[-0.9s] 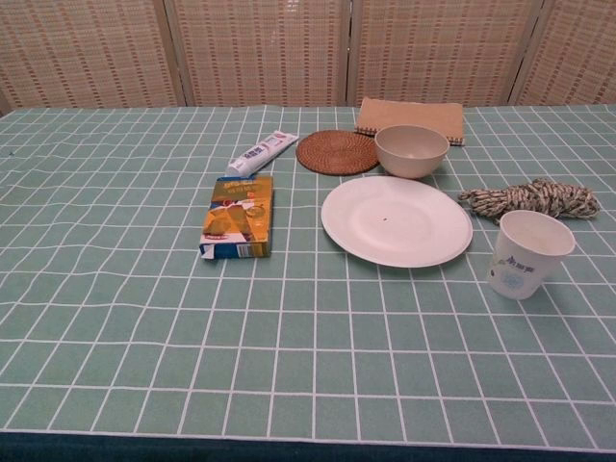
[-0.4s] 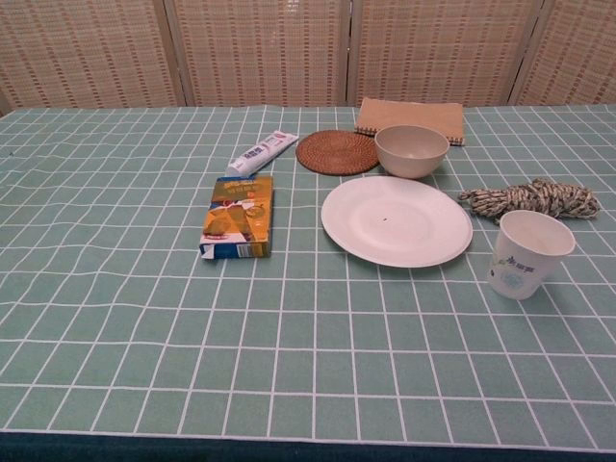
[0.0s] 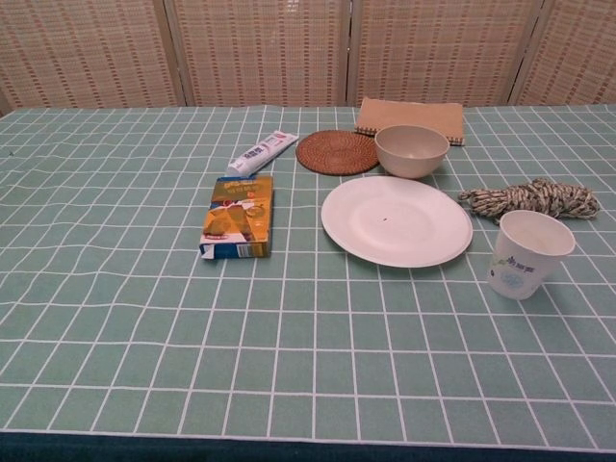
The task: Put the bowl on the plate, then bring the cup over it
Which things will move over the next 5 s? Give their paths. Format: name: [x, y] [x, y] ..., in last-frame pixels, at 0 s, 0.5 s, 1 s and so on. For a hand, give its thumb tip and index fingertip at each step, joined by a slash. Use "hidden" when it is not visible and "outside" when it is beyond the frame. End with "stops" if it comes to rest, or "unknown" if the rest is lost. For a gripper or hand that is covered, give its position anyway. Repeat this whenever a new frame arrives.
beige bowl: [411, 151] [411, 151] [411, 151] [411, 151] [411, 151] [410, 150] [416, 148] [418, 127] [420, 170] [409, 189] [413, 198]
right robot hand: outside [614, 120]/[569, 59] [523, 135]/[481, 88] [468, 153]/[435, 121] [442, 167]/[422, 143] [433, 167]/[422, 149] [430, 165]/[424, 151] [445, 142]/[431, 125] [450, 183]/[443, 170] [439, 200]/[420, 180] [464, 212]/[392, 151]

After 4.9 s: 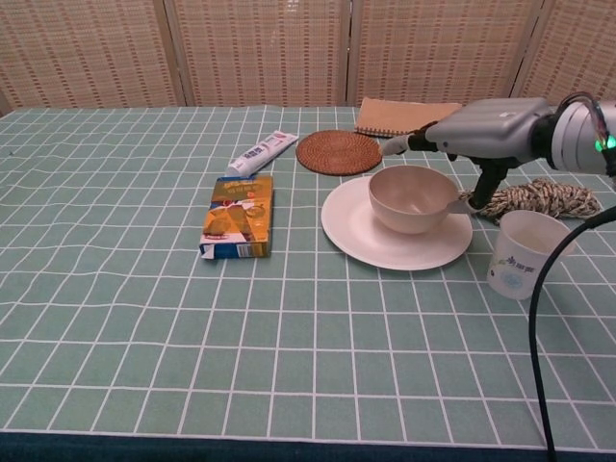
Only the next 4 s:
white paper cup: [528, 253] [528, 253] [528, 253] [528, 253] [524, 244] [514, 163] [457, 154] [415, 170] [415, 182]
right robot hand: [449, 207]/[381, 151] [526, 233]/[435, 150] [572, 261]/[467, 166] [556, 273]/[463, 196] [545, 259]/[480, 214] [536, 177]/[477, 137] [474, 163]/[422, 132] [434, 169]/[379, 132] [441, 170]/[372, 115]

